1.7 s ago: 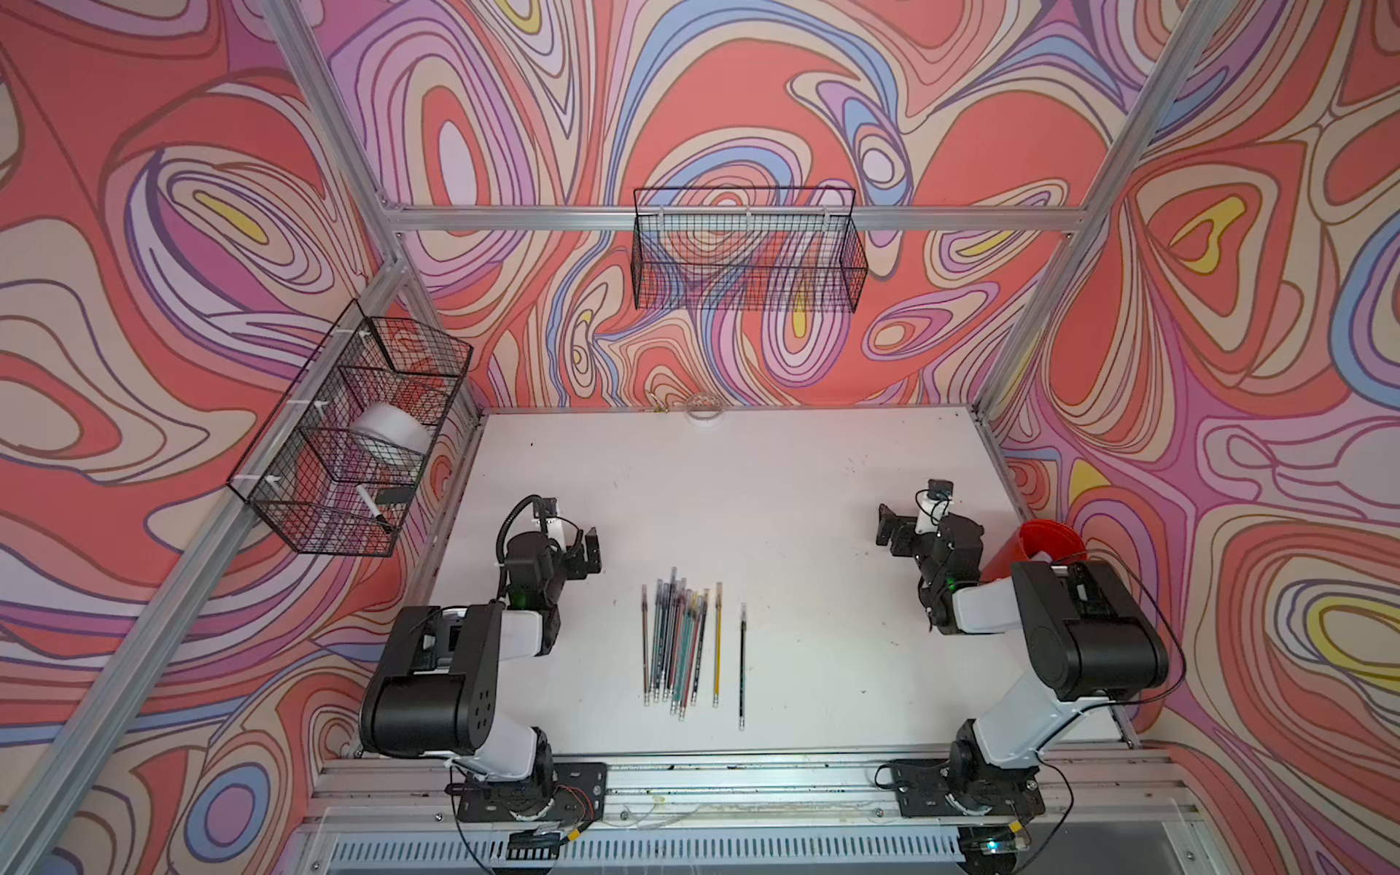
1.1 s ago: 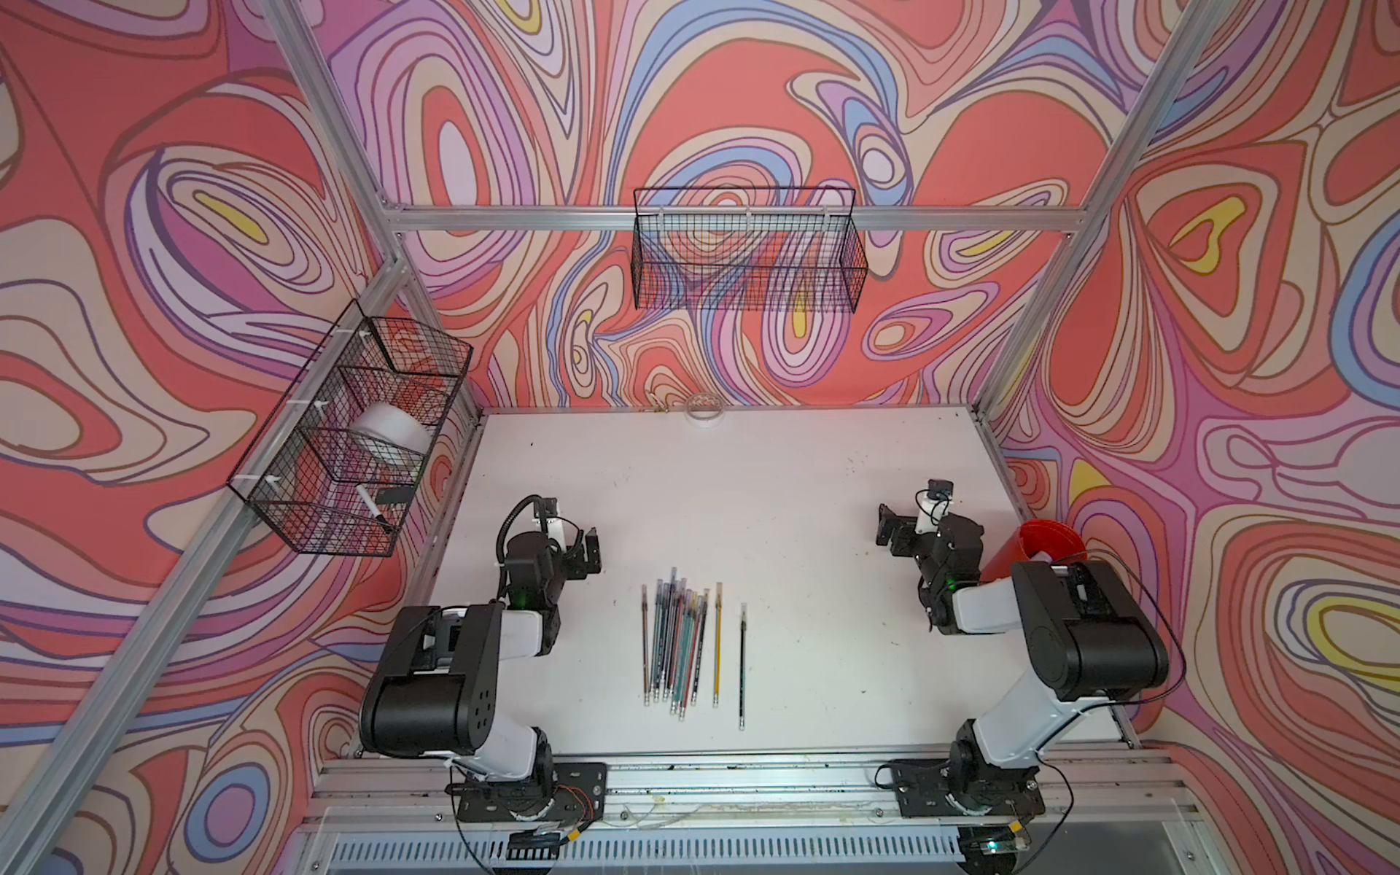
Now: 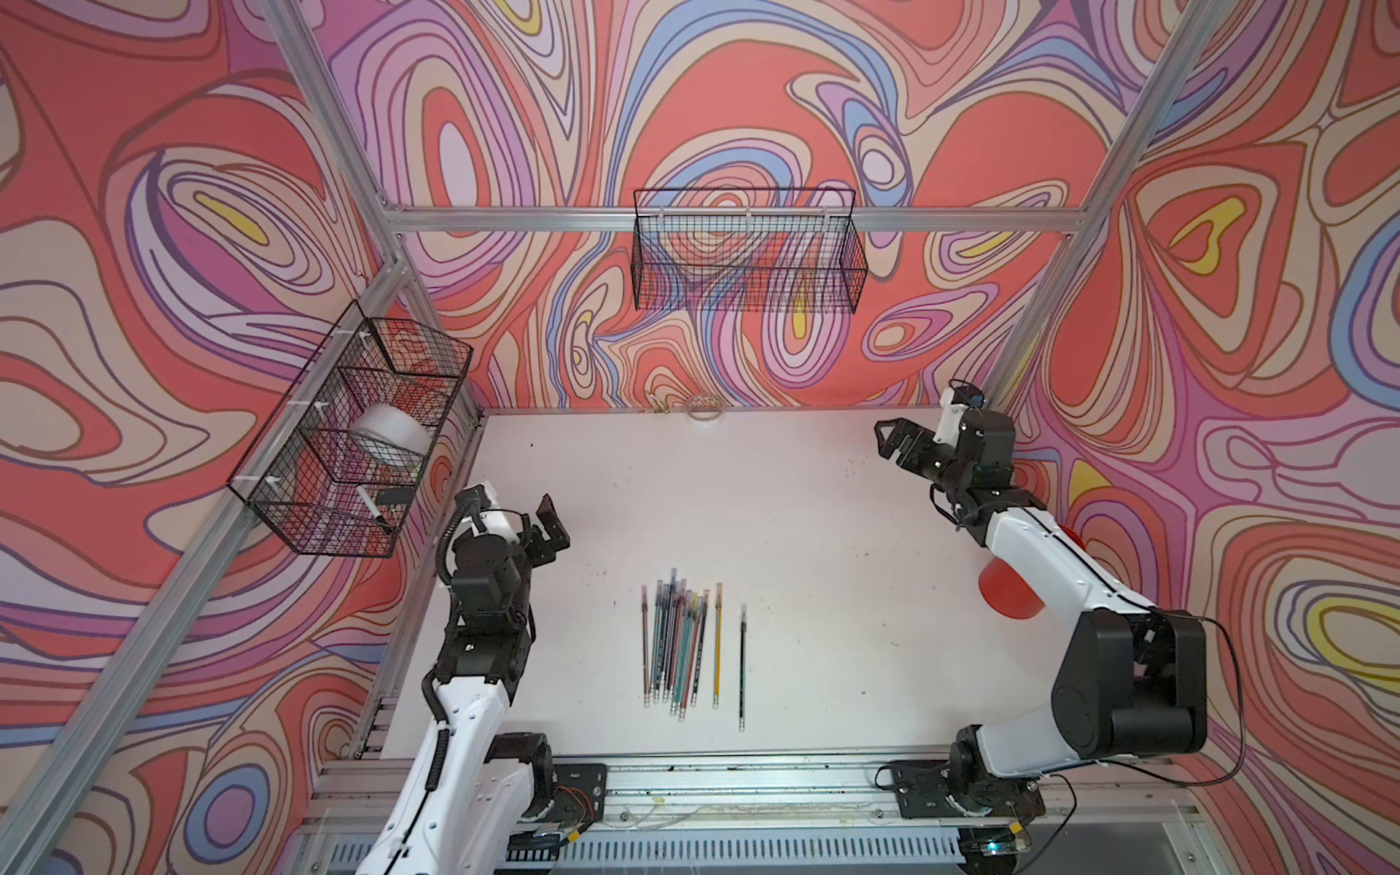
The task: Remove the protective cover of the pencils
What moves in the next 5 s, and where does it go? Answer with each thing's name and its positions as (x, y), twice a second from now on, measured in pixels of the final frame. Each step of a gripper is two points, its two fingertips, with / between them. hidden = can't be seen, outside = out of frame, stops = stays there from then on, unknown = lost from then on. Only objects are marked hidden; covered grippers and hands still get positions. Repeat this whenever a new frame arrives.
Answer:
robot's left gripper: (490, 516)/(547, 497) (463, 567)/(508, 518) (477, 592)/(530, 550) (460, 599)/(522, 561) (454, 610)/(516, 570) (455, 610)/(517, 570) (454, 612)/(517, 572) (453, 613)/(516, 572) (454, 613)/(516, 572) (490, 607)/(545, 566) (537, 598)/(575, 565)
robot's right gripper: (878, 425)/(916, 442) (877, 420)/(905, 447) (656, 540)/(687, 541) (593, 631)/(620, 628) (616, 645)/(635, 643) (633, 632)/(648, 630) (637, 636)/(649, 634) (637, 639)/(647, 638) (642, 640)/(644, 640) (627, 636)/(629, 636) (625, 627)/(626, 627)

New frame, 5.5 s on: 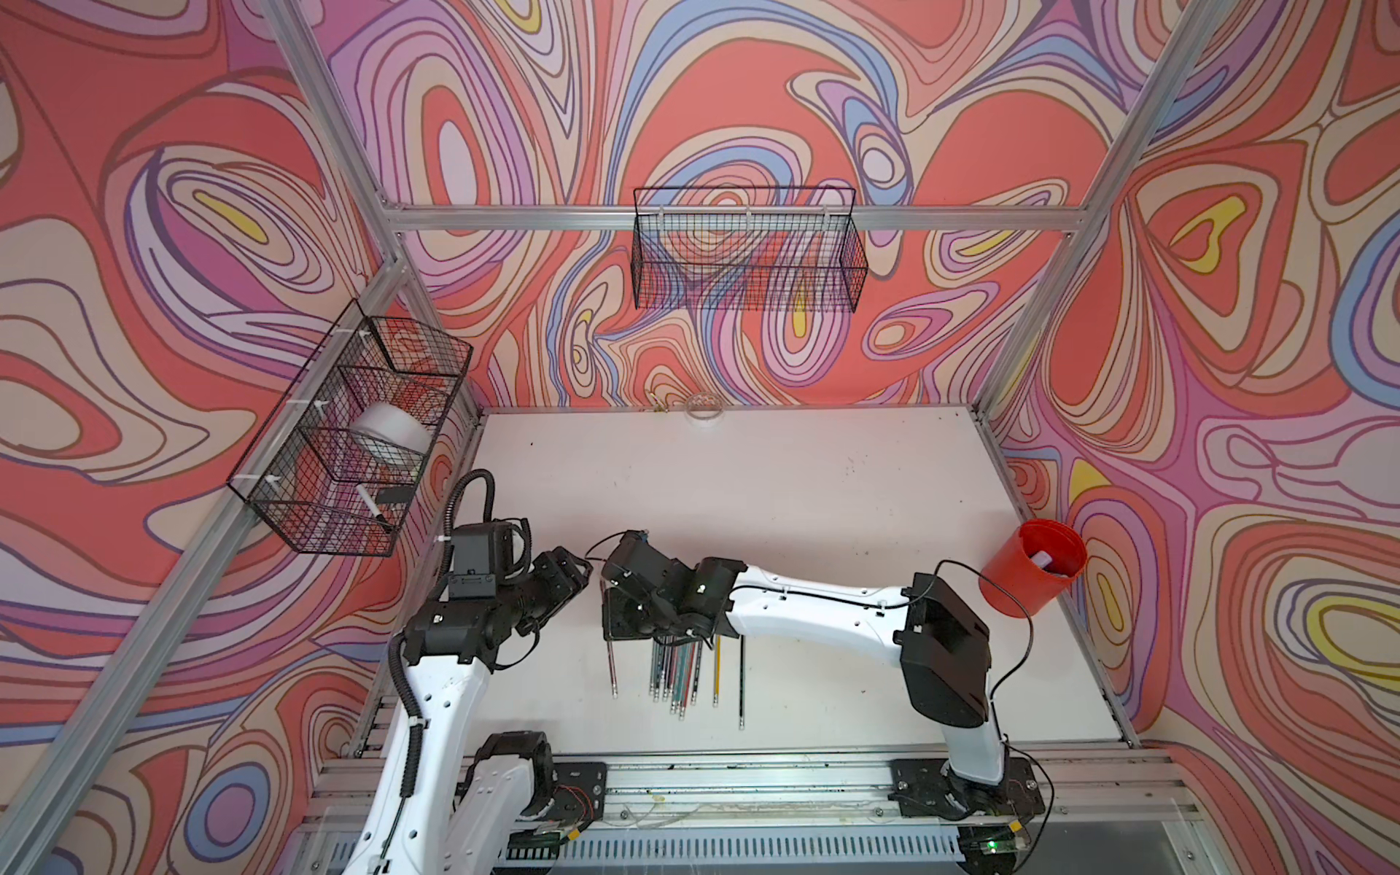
red pencil: (608, 632) (593, 633) (586, 633) (587, 626) (592, 617) (602, 619) (615, 628) (632, 642) (619, 655) (607, 665) (604, 667)
clear pencil cap: (602, 580) (585, 581) (578, 581) (577, 572) (575, 553) (573, 519) (574, 523) (577, 532) hidden hidden hidden
robot's left gripper: (563, 593)/(590, 567) (573, 582)/(593, 563) (578, 577)/(588, 568) (578, 574)/(581, 570) (577, 554)/(581, 551) (574, 526)/(578, 524) (569, 517)/(573, 514) (573, 546)/(577, 543) (579, 586)/(583, 583) stops
robot's right gripper: (605, 623)/(607, 623) (586, 620)/(587, 620) (580, 620)/(581, 620) (573, 620)/(584, 620) (566, 613)/(568, 613) (585, 620)/(586, 620) (606, 639)/(608, 640) (630, 649)/(632, 649) (608, 662)/(609, 662) stops

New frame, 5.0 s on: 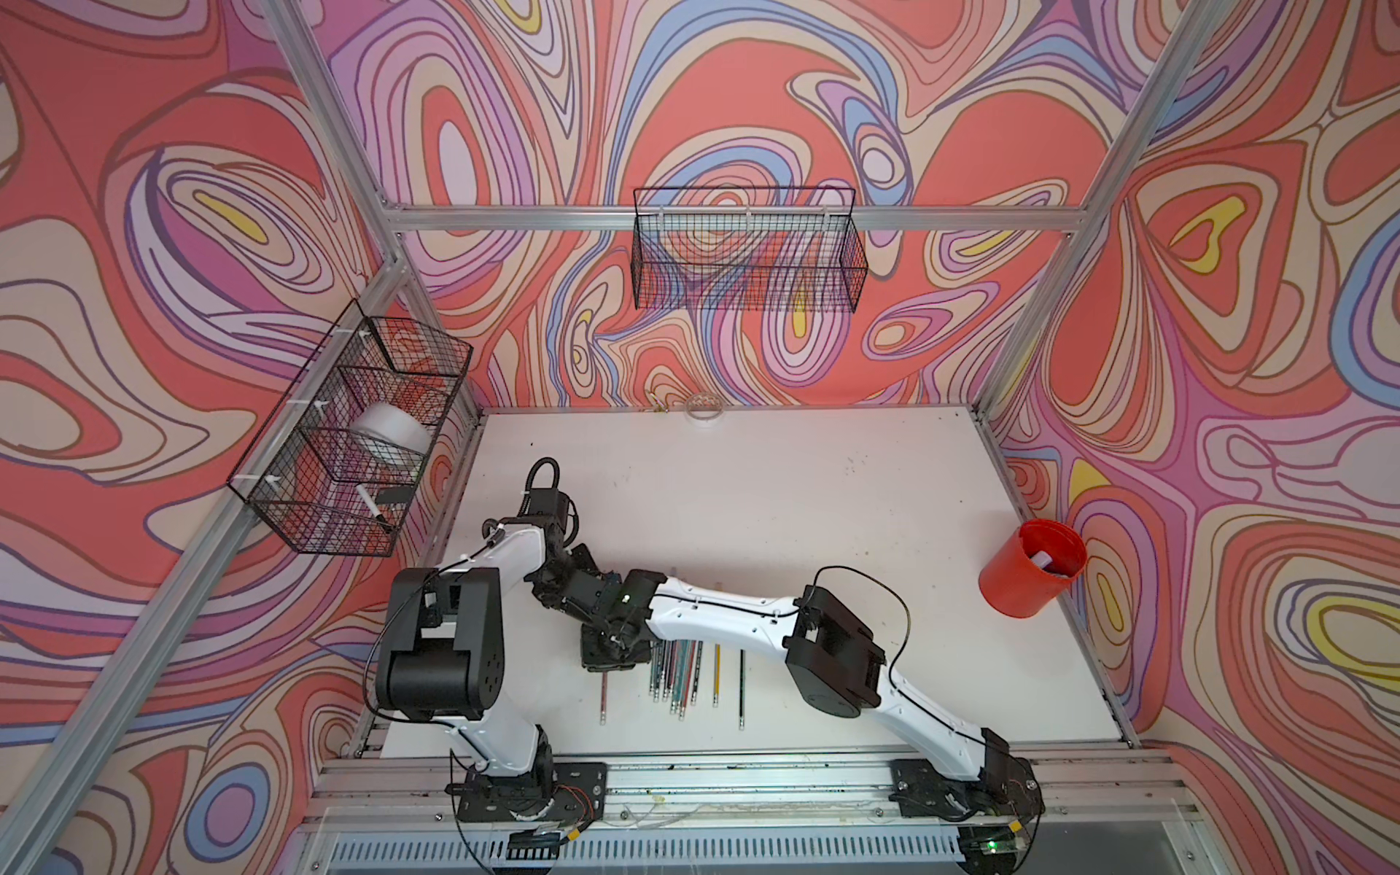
robot's left gripper: (586, 594)/(589, 591) (588, 590)/(592, 587) (587, 590)/(598, 583) (594, 590)/(605, 585) (595, 590)/(621, 577) (598, 588)/(637, 568) (598, 594)/(639, 570) (602, 592)/(639, 565) (611, 600)/(645, 572) (598, 598)/(631, 566) (602, 598)/(635, 567)
robot's right gripper: (601, 665)/(609, 665) (604, 650)/(620, 647) (628, 620)/(638, 620) (640, 622)/(648, 622) (642, 631)/(649, 631) (633, 631)/(646, 632) (612, 612)/(629, 615) (599, 607)/(617, 615) (603, 603)/(620, 612) (587, 599)/(603, 608) (602, 603)/(611, 608)

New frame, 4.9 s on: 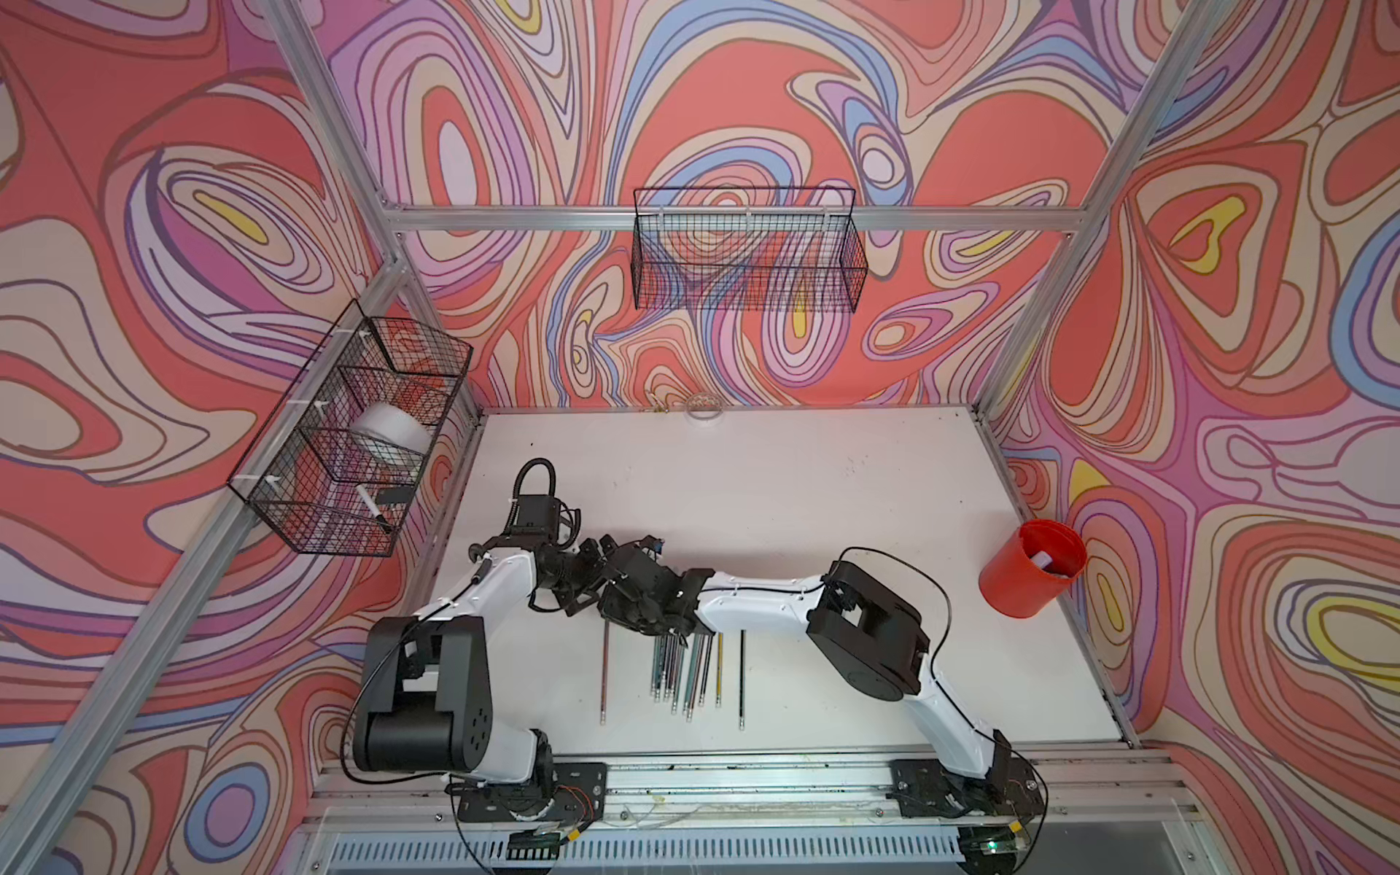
green pencil: (656, 641) (656, 641) (656, 641) (656, 641) (656, 641) (658, 641) (664, 641) (659, 640) (651, 639) (638, 633) (624, 625)
dark green pencil: (742, 665) (742, 665) (742, 665) (742, 665) (742, 665) (742, 665) (742, 665) (752, 667) (765, 669) (777, 670) (789, 671)
robot's left gripper: (601, 597)/(634, 565) (600, 596)/(632, 567) (589, 550)/(612, 532) (579, 536)/(604, 519) (581, 546)/(607, 529) (580, 546)/(606, 528) (579, 546)/(606, 528) (576, 543)/(603, 524) (582, 538)/(609, 518) (599, 552)/(625, 532) (605, 564)/(628, 547)
robot's right gripper: (599, 603)/(609, 608) (606, 599)/(618, 604) (616, 567)/(626, 571) (641, 607)/(650, 610) (654, 626)/(661, 628) (654, 630)/(661, 631) (665, 637)/(673, 638) (663, 640)/(666, 640) (651, 637)/(653, 637) (628, 627)/(629, 627) (618, 621)/(619, 621)

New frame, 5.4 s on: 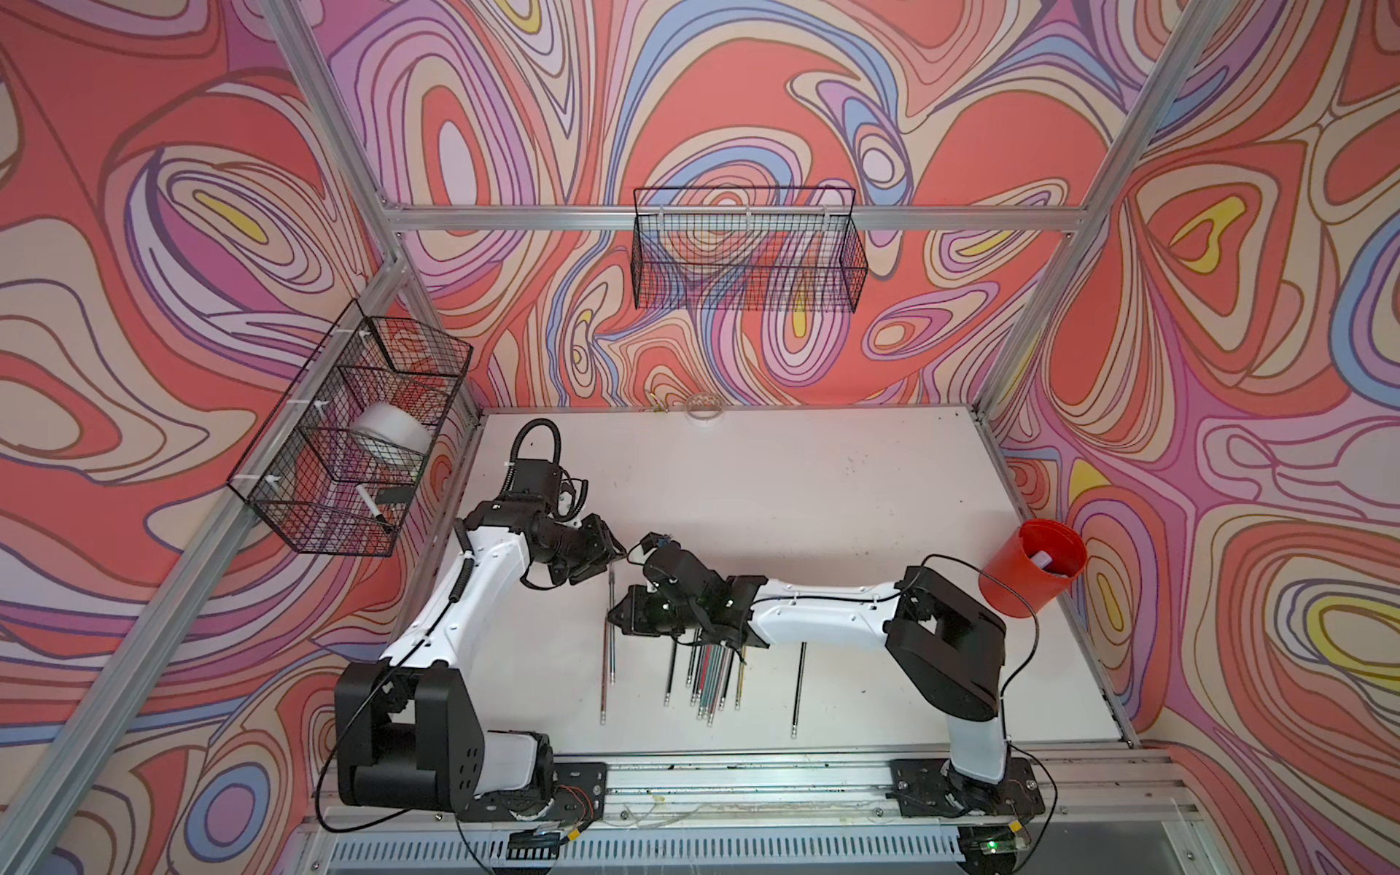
green pencil: (612, 619) (610, 619) (608, 619) (614, 617) (623, 615) (626, 620) (633, 632) (645, 647) (642, 657) (633, 665) (628, 669)
robot's left gripper: (608, 566)/(626, 554) (608, 567)/(624, 556) (609, 567)/(622, 559) (607, 565)/(613, 562) (612, 565)/(615, 563) (603, 549)/(607, 546) (597, 546)/(601, 544) (599, 552)/(603, 550) (602, 559)/(605, 557) (602, 571)/(606, 569) (603, 581)/(608, 579)
robot's right gripper: (610, 617)/(610, 617) (608, 617)/(608, 618) (605, 617)/(606, 617) (605, 616)/(610, 617) (603, 619)/(604, 619) (600, 625)/(601, 625) (614, 637)/(615, 637) (636, 658)/(638, 658) (633, 662)/(636, 662) (628, 663)/(636, 664) (606, 641)/(637, 644)

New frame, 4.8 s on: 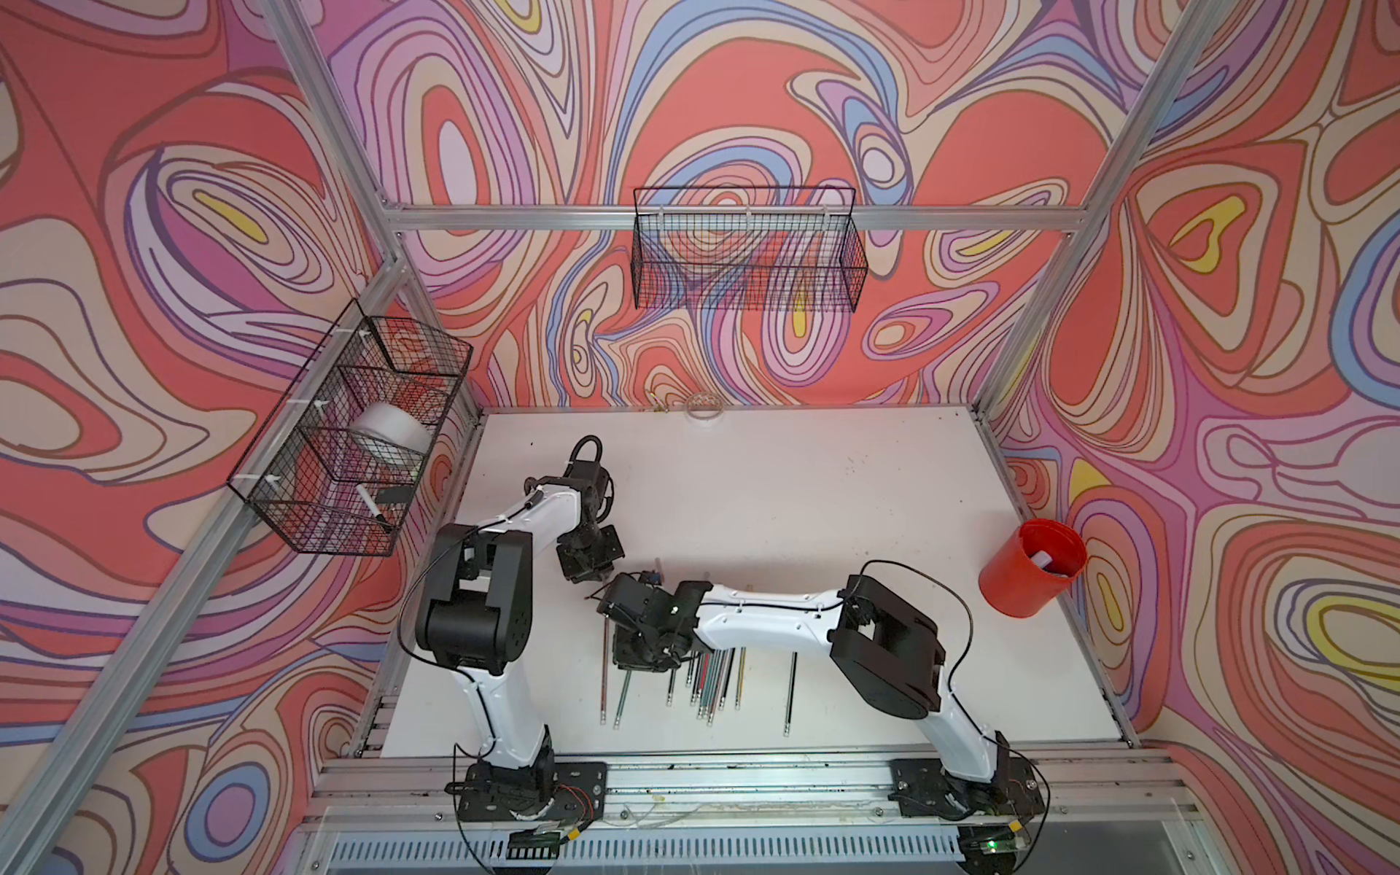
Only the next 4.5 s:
robot's left gripper: (603, 578)/(607, 576) (601, 582)/(611, 578) (598, 585)/(618, 577) (596, 586)/(617, 578) (594, 563)/(616, 553) (608, 569)/(629, 549) (602, 561)/(625, 539) (591, 572)/(615, 549) (568, 586)/(592, 559) (551, 604)/(576, 573)
robot's right gripper: (620, 660)/(635, 661) (592, 602)/(644, 613) (614, 557)/(665, 587) (620, 542)/(667, 576) (656, 574)/(698, 597) (649, 611)/(679, 614) (661, 635)/(683, 635) (667, 647)/(685, 646) stops

